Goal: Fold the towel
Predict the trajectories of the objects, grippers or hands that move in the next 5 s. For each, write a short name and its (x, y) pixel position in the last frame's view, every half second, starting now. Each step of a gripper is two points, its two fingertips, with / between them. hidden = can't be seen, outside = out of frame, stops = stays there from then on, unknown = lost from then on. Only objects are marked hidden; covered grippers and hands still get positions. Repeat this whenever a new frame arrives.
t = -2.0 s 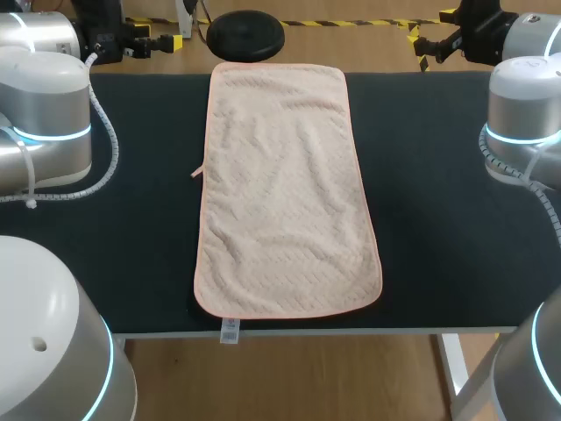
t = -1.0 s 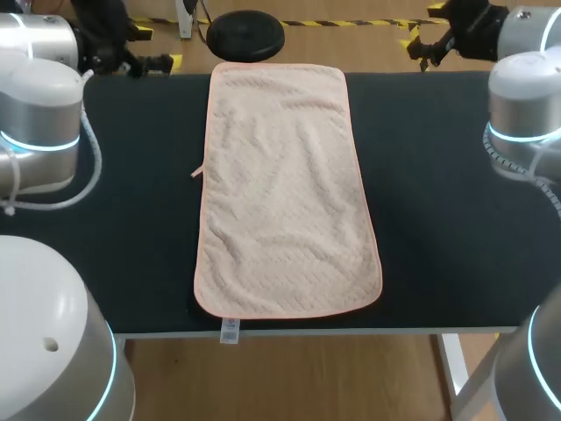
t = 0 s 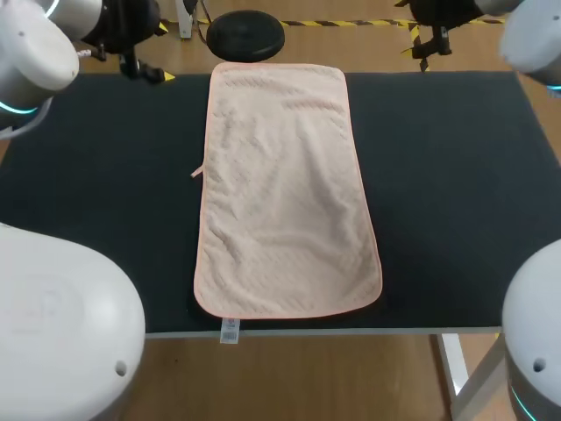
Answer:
robot's left gripper: (167, 35)/(173, 76) (194, 63)/(190, 102) (212, 79)/(206, 115) (216, 100)/(214, 135) (221, 121)/(219, 152) (220, 136)/(217, 167) (220, 143)/(217, 173) (222, 146)/(219, 176) (221, 147)/(219, 175) (221, 152)/(219, 177) (221, 161)/(221, 166)
robot's right gripper: (401, 55)/(395, 11) (380, 71)/(364, 32) (364, 94)/(350, 59) (349, 114)/(343, 80) (354, 140)/(347, 107) (352, 157)/(346, 125) (351, 164)/(345, 134) (348, 166)/(343, 136) (346, 174)/(342, 146) (347, 175)/(343, 147) (345, 167)/(344, 155)

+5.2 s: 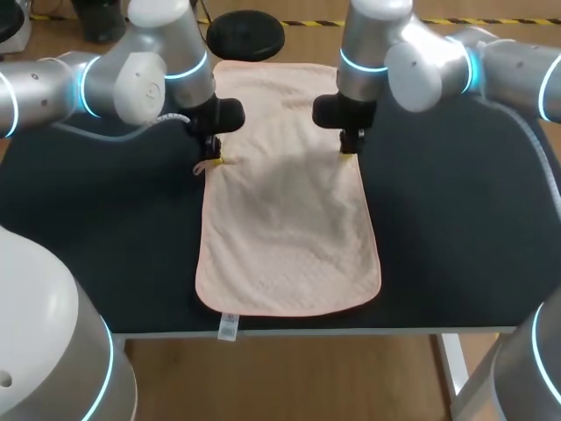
pink towel: (284, 190) (284, 189) (284, 184) (285, 171) (287, 134) (288, 90) (285, 49) (282, 38) (282, 39) (284, 52) (284, 75)
robot's left gripper: (221, 162)/(221, 163) (219, 158)/(219, 158) (216, 133)/(216, 134) (204, 98)/(204, 99) (198, 51)/(198, 52) (204, 3)/(204, 3) outside outside outside outside (198, 39)/(198, 40)
robot's right gripper: (344, 161)/(343, 156) (346, 154)/(346, 153) (350, 128)/(350, 127) (365, 90)/(365, 90) (370, 48)/(370, 48) outside outside outside outside outside (370, 27)/(370, 27)

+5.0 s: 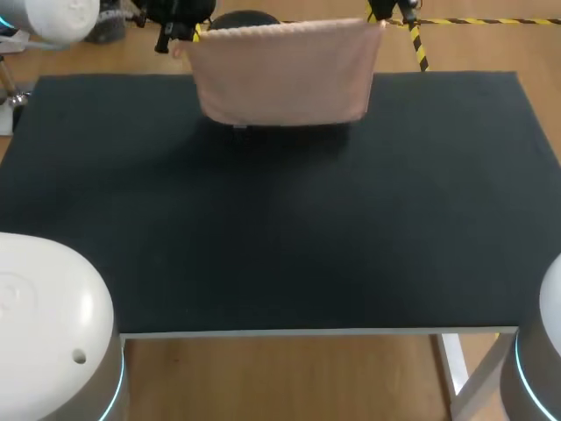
pink towel: (284, 75) (283, 96) (283, 114) (284, 124) (286, 135) stops
robot's left gripper: (198, 39)/(198, 40) (197, 72)/(197, 73) (198, 97)/(198, 97) (208, 122)/(208, 123) (215, 115)/(215, 116) (218, 108)/(218, 108) (224, 110)/(224, 111) (224, 109)/(224, 109) (221, 111)/(220, 115) (221, 91)/(220, 119) (208, 75)/(210, 108)
robot's right gripper: (370, 27)/(370, 27) (374, 59)/(373, 59) (372, 82)/(372, 82) (372, 110)/(372, 110) (363, 108)/(362, 108) (360, 105)/(360, 104) (358, 105)/(358, 105) (353, 104)/(353, 103) (351, 110)/(350, 108) (353, 109)/(347, 87) (360, 101)/(356, 71)

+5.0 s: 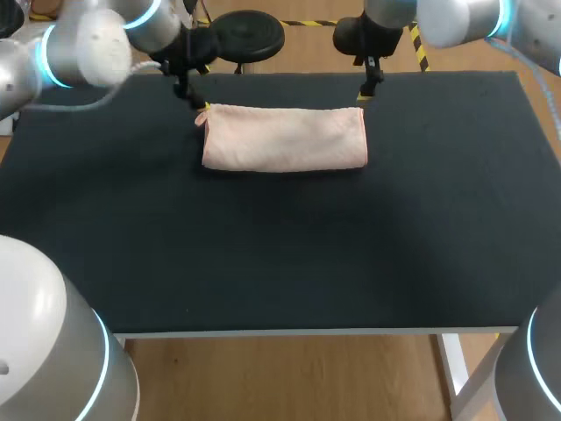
robot's left gripper: (208, 75)/(210, 108) (192, 74)/(192, 106) (175, 78)/(176, 111) stops
robot's right gripper: (360, 101)/(356, 71) (363, 107)/(361, 76) (368, 108)/(367, 76) (368, 107)/(364, 75) (360, 98)/(364, 69) (365, 94)/(380, 77) (366, 120)/(387, 118) (360, 124)/(378, 138) (355, 123)/(369, 140) (348, 120)/(363, 138) (346, 119)/(362, 137)

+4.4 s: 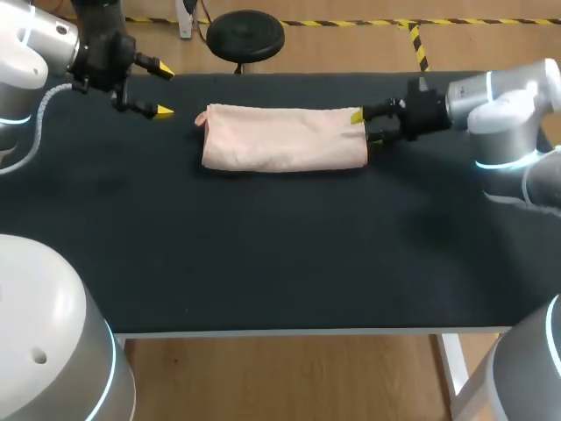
pink towel: (285, 139) (285, 139) (285, 139) (285, 139) (285, 139) (285, 139) (277, 137) (268, 135) (259, 138) (248, 135) (245, 136)
robot's right gripper: (350, 122)/(364, 139) (346, 119)/(362, 136) (345, 123)/(361, 141) (341, 123)/(356, 142) (335, 125)/(350, 144) (339, 132)/(347, 141) (332, 117)/(334, 118) (301, 112)/(302, 112) (269, 118)/(270, 117) (244, 119)/(245, 118) (226, 129)/(227, 128)

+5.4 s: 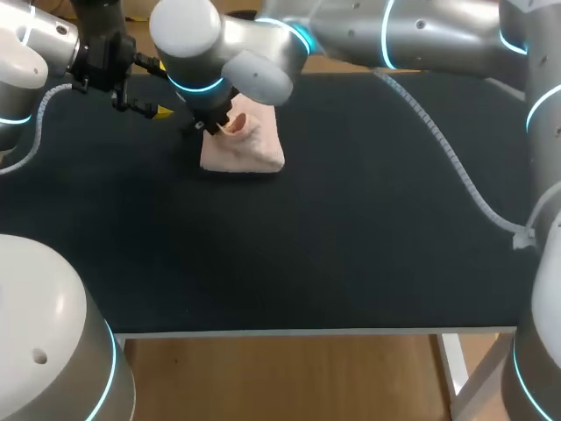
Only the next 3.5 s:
robot's right gripper: (218, 133)/(220, 131) (206, 131)/(222, 119) (213, 109)/(246, 96) (238, 116)/(266, 116) (243, 133)/(247, 134) (234, 158)/(234, 158) (229, 161)/(230, 161) (240, 129)/(249, 129)

